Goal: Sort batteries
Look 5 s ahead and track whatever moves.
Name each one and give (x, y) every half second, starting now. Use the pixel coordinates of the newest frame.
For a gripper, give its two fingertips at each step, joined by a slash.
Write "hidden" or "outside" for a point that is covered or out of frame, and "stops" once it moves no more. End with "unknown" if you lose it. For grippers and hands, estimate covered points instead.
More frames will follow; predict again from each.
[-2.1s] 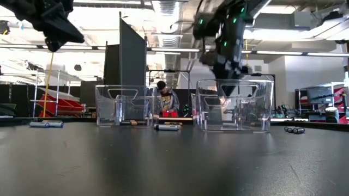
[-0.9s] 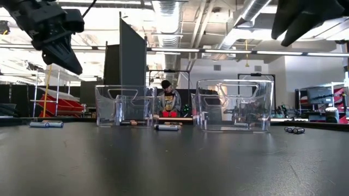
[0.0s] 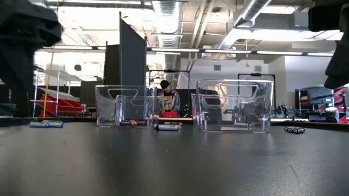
right gripper: (327, 73)/(326, 87) (318, 77)/(315, 88) (310, 81)/(308, 91) (310, 81)/(308, 91) (309, 78)/(307, 89) (308, 76)/(305, 87) (308, 76)/(305, 87) (308, 76)/(305, 87) (308, 76)/(305, 87) (308, 76)/(305, 87) (304, 74)/(302, 86)

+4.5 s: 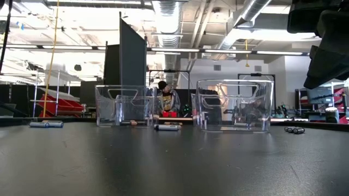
black and copper battery: hidden hidden hidden hidden hidden hidden hidden (4, 125) (8, 136) stops
left gripper: outside outside outside outside outside outside outside (24, 112)/(27, 109) (51, 113)/(56, 110) (37, 109)/(42, 107) (1, 103)/(8, 100)
right gripper: (308, 76)/(305, 87) (304, 74)/(302, 86) (300, 73)/(298, 85) (299, 73)/(298, 85) (299, 73)/(298, 85) (299, 73)/(298, 85) (302, 72)/(299, 84) (302, 73)/(300, 84) (302, 73)/(300, 84) (304, 71)/(302, 84) (310, 68)/(308, 83)

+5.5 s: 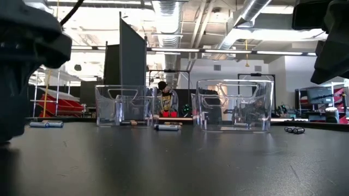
black and copper battery: (2, 137) hidden hidden hidden hidden hidden hidden hidden (15, 98) (97, 75) (133, 86)
left gripper: (8, 140)/(17, 134) (4, 126)/(16, 123) outside outside outside outside outside outside (20, 105)/(24, 102) (97, 78)/(100, 75) (133, 88)/(136, 85)
right gripper: (315, 68)/(312, 82) (313, 65)/(310, 79) (312, 63)/(309, 77) (313, 62)/(310, 76) (308, 63)/(305, 77) (305, 64)/(303, 78) (303, 65)/(300, 78) (302, 65)/(300, 78) (302, 65)/(300, 78) (300, 68)/(299, 82) (293, 94)/(298, 106)

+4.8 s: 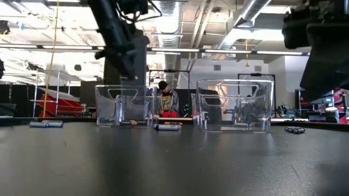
black and copper battery: (129, 78) (139, 99) (139, 116) (138, 118) (137, 120) stops
left gripper: (130, 79)/(133, 77) (138, 100)/(141, 98) (137, 118)/(140, 115) (137, 117)/(140, 115) (137, 117)/(141, 115) (136, 108)/(140, 107) (134, 87)/(139, 86) (113, 48)/(117, 46) (69, 54)/(76, 50) (23, 77)/(32, 74) outside
right gripper: (300, 86)/(303, 100) (281, 106)/(291, 116) (255, 101)/(264, 111) (254, 100)/(263, 110) (252, 100)/(262, 110) (251, 99)/(261, 110) (250, 98)/(259, 108) (258, 97)/(265, 107) (276, 94)/(281, 106) (281, 92)/(285, 105) (275, 84)/(280, 98)

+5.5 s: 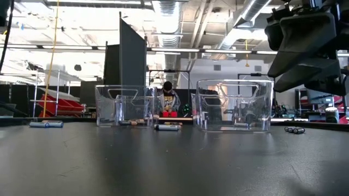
right gripper: (269, 76)/(275, 91) (275, 83)/(280, 96) (280, 87)/(284, 100) stops

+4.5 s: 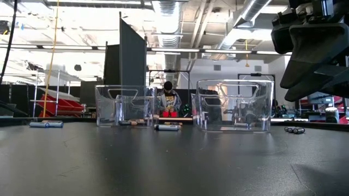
light blue battery: hidden hidden hidden hidden hidden (24, 84) (123, 59) (174, 41) (190, 71) (205, 100) (217, 121)
left gripper: outside outside outside outside outside (27, 82)/(32, 79) (123, 58)/(128, 55) (173, 40)/(178, 37) (190, 70)/(194, 67) (206, 100)/(210, 97) (214, 118)/(220, 115)
right gripper: (282, 86)/(286, 100) (282, 86)/(286, 100) (282, 86)/(286, 100) (282, 86)/(286, 100) (282, 86)/(286, 100) (283, 86)/(287, 99) (286, 86)/(289, 99) (278, 87)/(281, 99) (276, 87)/(280, 100) (273, 87)/(280, 100) (272, 88)/(279, 101)

